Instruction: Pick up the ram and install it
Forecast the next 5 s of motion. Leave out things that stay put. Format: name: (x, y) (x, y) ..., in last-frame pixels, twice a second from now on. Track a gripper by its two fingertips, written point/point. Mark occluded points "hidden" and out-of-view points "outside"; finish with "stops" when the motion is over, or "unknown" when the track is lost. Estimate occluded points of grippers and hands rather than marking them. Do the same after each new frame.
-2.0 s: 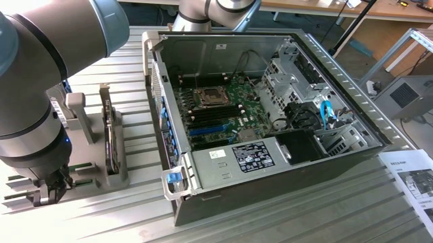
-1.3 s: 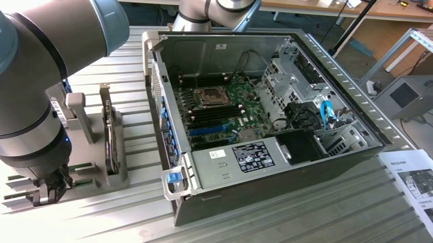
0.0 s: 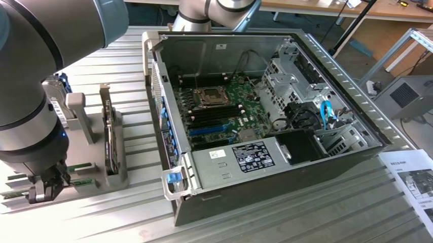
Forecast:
green RAM stick: (47, 189) (46, 189) (45, 188) (44, 187) (42, 186) (40, 184) (38, 182) (36, 179) (34, 176) (32, 173) (29, 171)
gripper: (70, 187)/(70, 188) (70, 186)/(70, 187) (69, 185)/(69, 186) (68, 184)/(68, 185) (67, 182)/(67, 184) (66, 181)/(66, 182) (64, 179)/(64, 181) (63, 178)/(63, 179) (61, 175)/(61, 177) (58, 172)/(58, 173) (55, 168)/(55, 170)

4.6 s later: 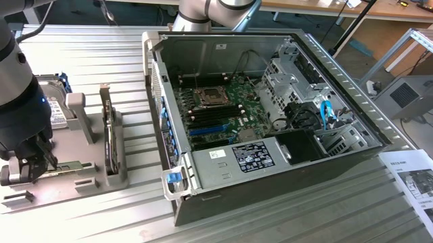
green RAM stick: (31, 173) (29, 170) (27, 167) (24, 164) (20, 160) (18, 156) (16, 154) (12, 149) (9, 146) stops
gripper: (57, 171)/(57, 172) (54, 168)/(54, 169) (52, 165)/(52, 167) (49, 162)/(49, 163) (45, 156)/(44, 158) (42, 154)/(42, 155) (40, 151)/(40, 152) (37, 147)/(37, 148) (34, 143)/(34, 145) stops

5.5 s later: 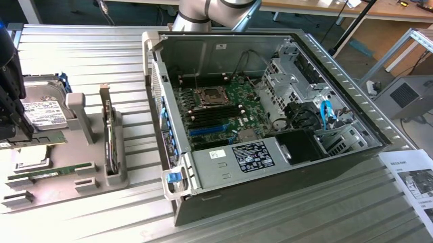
green RAM stick: (7, 144) (7, 144) (9, 144) (11, 143) (15, 143) (19, 142) (24, 141) (30, 140) (36, 139) (42, 138) (49, 136)
gripper: (32, 141)/(32, 142) (32, 141)/(31, 142) (32, 140)/(32, 142) (36, 140)/(35, 141) (40, 139)/(40, 141) (45, 138)/(45, 140) (50, 138)/(50, 139) (55, 137)/(55, 138) (62, 136)/(61, 137) (68, 135)/(68, 136) (75, 134)/(75, 135)

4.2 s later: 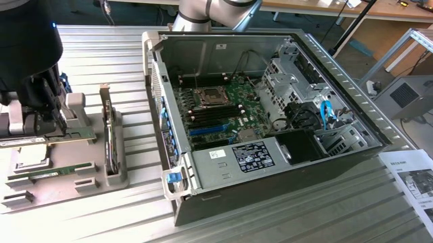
green RAM stick: (38, 138) (45, 137) (52, 136) (60, 135) (68, 133) (76, 132) (83, 131) (90, 131) (97, 130) (104, 129) (112, 128)
gripper: (64, 135)/(64, 137) (71, 134)/(70, 136) (78, 133)/(78, 135) (88, 132)/(88, 133) (95, 130)/(95, 132) (103, 129)/(103, 131) (110, 128)/(110, 129) (116, 127)/(116, 128) (123, 126)/(123, 127) (129, 125)/(129, 126) (135, 124)/(135, 125)

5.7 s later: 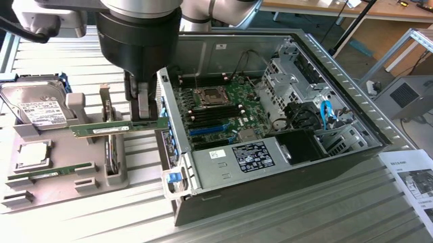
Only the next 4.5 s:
green RAM stick: (121, 127) (128, 126) (135, 125) (143, 124) (150, 124) (157, 123) (166, 121) (175, 120) (183, 119) (189, 118)
gripper: (144, 123)/(144, 124) (150, 122)/(150, 123) (157, 121)/(157, 122) (164, 120)/(164, 121) (170, 119)/(170, 120) (178, 118)/(178, 119) (187, 116)/(188, 117) (195, 115)/(195, 116) (203, 114)/(203, 115) (209, 113)/(210, 114)

